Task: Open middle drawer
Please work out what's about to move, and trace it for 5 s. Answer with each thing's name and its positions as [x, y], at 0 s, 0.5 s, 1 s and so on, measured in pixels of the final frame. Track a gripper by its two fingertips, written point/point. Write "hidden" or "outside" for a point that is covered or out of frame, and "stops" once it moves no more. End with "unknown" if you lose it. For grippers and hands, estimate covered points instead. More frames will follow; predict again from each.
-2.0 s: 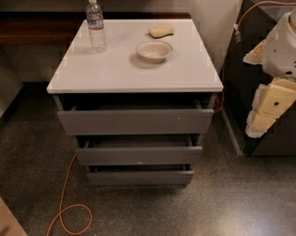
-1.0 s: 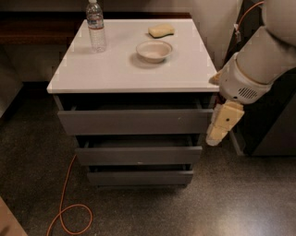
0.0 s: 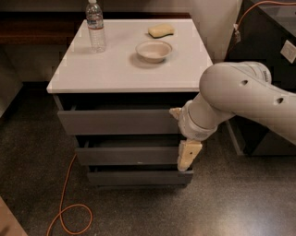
robot gripper: [170, 111]/[181, 169] [161, 120]/[176, 177] [158, 125]/[174, 181] [158, 132]/[174, 184] [157, 139]/[174, 188] [157, 145]/[172, 190] [155, 147]/[170, 190] [156, 145]/[168, 185] [156, 144]/[166, 182] [155, 143]/[162, 178] [154, 144]/[156, 170]

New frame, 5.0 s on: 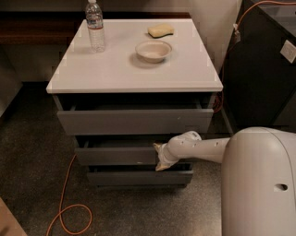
gray drawer: [138, 150] [137, 153] [138, 154] [138, 156] [137, 158] [138, 160] stops
robot gripper: [154, 144]/[156, 170] [152, 149]/[154, 164] [150, 152]/[152, 165] [149, 155]/[150, 167] [148, 160]/[149, 170] [147, 164]/[149, 171] [146, 171]/[148, 176] [145, 171]/[147, 174] [145, 168]/[147, 171] [144, 167]/[146, 170] [143, 166]/[145, 169]

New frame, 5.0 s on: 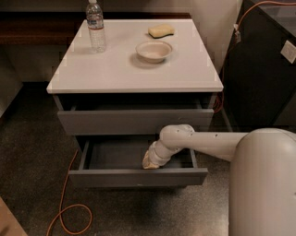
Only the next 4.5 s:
gray drawer: [138, 162] [138, 162] [138, 162] [138, 164] [138, 165] [138, 169] [138, 173] [138, 177] [138, 180] [137, 182]
robot gripper: [143, 166]/[145, 169] [143, 166]/[146, 169] [143, 168]/[145, 171] [143, 170]/[145, 173] [142, 174]/[144, 177] [140, 180]/[142, 183] [139, 188]/[142, 191] [139, 194]/[142, 197] [140, 199]/[142, 202] [140, 203]/[142, 206]

